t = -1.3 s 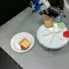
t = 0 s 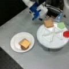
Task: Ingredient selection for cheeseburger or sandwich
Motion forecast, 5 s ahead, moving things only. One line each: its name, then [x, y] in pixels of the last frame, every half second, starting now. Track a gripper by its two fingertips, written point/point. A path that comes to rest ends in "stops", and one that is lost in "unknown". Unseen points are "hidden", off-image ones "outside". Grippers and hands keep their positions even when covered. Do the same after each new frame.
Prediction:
brown bread slice: [49, 23] [49, 23] [49, 23] [49, 23] [49, 23] [49, 23] [49, 23] [49, 23] [49, 23] [49, 23] [48, 20]
gripper: [43, 20]/[47, 18] [43, 22]/[48, 19] [43, 21]/[47, 17] [43, 21]/[47, 17] [44, 22]/[47, 18] [45, 23]/[49, 19] [45, 23]/[49, 20] [45, 23]/[49, 19] [46, 22]/[48, 21] [47, 22]/[47, 21] [46, 18]/[47, 18]

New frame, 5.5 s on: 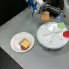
brown bread slice: [45, 16] [37, 16] [30, 21] [25, 25] [22, 28] [22, 32] [22, 35] [22, 37] [22, 39] [23, 40] [23, 42]
gripper: [43, 15]/[43, 14] [35, 14]/[35, 14] [28, 20]/[28, 20] [22, 23]/[22, 23] [20, 27]/[21, 27] [20, 30]/[20, 30] [20, 33]/[20, 33] [20, 36]/[21, 36] [21, 39]/[22, 39] [21, 40]/[22, 40] [21, 40]/[22, 40]

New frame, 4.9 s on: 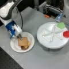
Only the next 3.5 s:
brown bread slice: [23, 42] [23, 42] [23, 41] [23, 40] [24, 39] [26, 38] [26, 37] [26, 37]
yellow cheese slice: [26, 44] [26, 44] [26, 43] [27, 43] [28, 43] [29, 42] stops
gripper: [21, 40]/[22, 40] [20, 40]/[22, 39] [20, 40]/[22, 38] [17, 40]/[19, 40] [16, 41]/[20, 43] [23, 38]/[28, 42] [22, 35]/[27, 39] [21, 28]/[27, 33]

